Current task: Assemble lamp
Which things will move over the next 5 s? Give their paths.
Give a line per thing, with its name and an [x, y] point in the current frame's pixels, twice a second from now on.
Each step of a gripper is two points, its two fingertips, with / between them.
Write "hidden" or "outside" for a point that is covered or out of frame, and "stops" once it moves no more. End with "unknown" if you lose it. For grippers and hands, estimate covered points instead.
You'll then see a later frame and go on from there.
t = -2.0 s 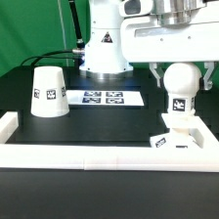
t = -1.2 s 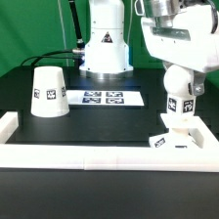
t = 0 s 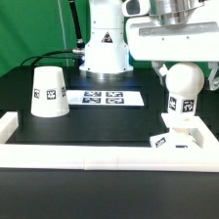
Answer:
gripper: [170, 85]/[208, 88] [161, 88]/[205, 86] [165, 90]/[207, 84] [171, 90]/[202, 84] [167, 90]/[201, 85] [167, 89]/[204, 88] [169, 88]/[203, 90] [178, 87]/[199, 90] [184, 87]/[196, 91] [179, 86]/[208, 89] [172, 88]/[212, 87]

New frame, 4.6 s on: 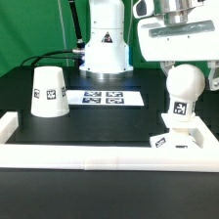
gripper: [178, 86]/[209, 88] [168, 88]/[210, 87] [167, 88]/[212, 85] [167, 90]/[205, 85] [173, 90]/[203, 86] [169, 90]/[203, 86] [164, 90]/[201, 88] [167, 89]/[200, 89] [177, 87]/[195, 91] [179, 87]/[193, 92] [174, 87]/[204, 90]

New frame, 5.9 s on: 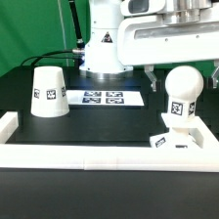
gripper: [162, 90]/[206, 88] [165, 92]/[205, 88] [165, 94]/[198, 87] [166, 93]/[193, 88] [164, 92]/[197, 89] [163, 90]/[199, 90] [172, 88]/[201, 92] [180, 87]/[200, 93] [183, 86]/[202, 93] [177, 86]/[210, 90] [171, 88]/[213, 88]

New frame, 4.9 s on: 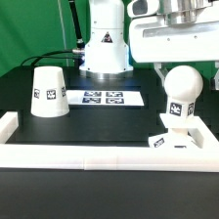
white lamp bulb: [182, 91] [182, 91] [182, 91] [182, 91] [183, 91] [183, 91] [182, 91] [182, 91] [182, 90] [177, 89] [168, 89]
white lamp base: [177, 137] [177, 137] [177, 137] [177, 137] [177, 137] [177, 137] [178, 137] [178, 137] [177, 136] [170, 135] [163, 136]
gripper: [172, 87]/[212, 88] [164, 89]/[208, 88] [165, 91]/[205, 87] [169, 92]/[199, 86] [172, 92]/[195, 86] [167, 92]/[196, 87] [165, 90]/[201, 88] [164, 89]/[201, 90] [168, 88]/[198, 90] [183, 86]/[199, 91] [186, 78]/[208, 84]

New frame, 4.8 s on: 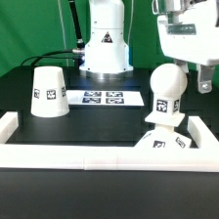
gripper: [186, 85]/[201, 90] [179, 65]/[211, 67] [149, 42]/[181, 40] [157, 56]/[192, 56] [110, 51]/[143, 49] [97, 56]/[130, 54] [91, 67]/[120, 68] [68, 69]/[95, 71] [67, 67]/[96, 71] [56, 66]/[84, 70] [52, 67]/[81, 70]

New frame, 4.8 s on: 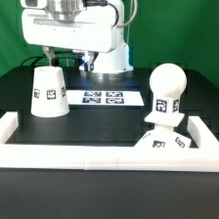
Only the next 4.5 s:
white lamp shade: [50, 92] [50, 92] [50, 92] [50, 92] [50, 91] [55, 85] [63, 73] [76, 59] [97, 42] [108, 32]
gripper: [56, 66]/[85, 70] [48, 68]/[78, 70] [48, 73]/[78, 76] [58, 76]/[71, 77] [64, 76]/[65, 76] [64, 76]/[66, 76] [77, 50]/[79, 50] [82, 49]/[84, 49] [114, 19]/[117, 19] [117, 18]/[119, 18]

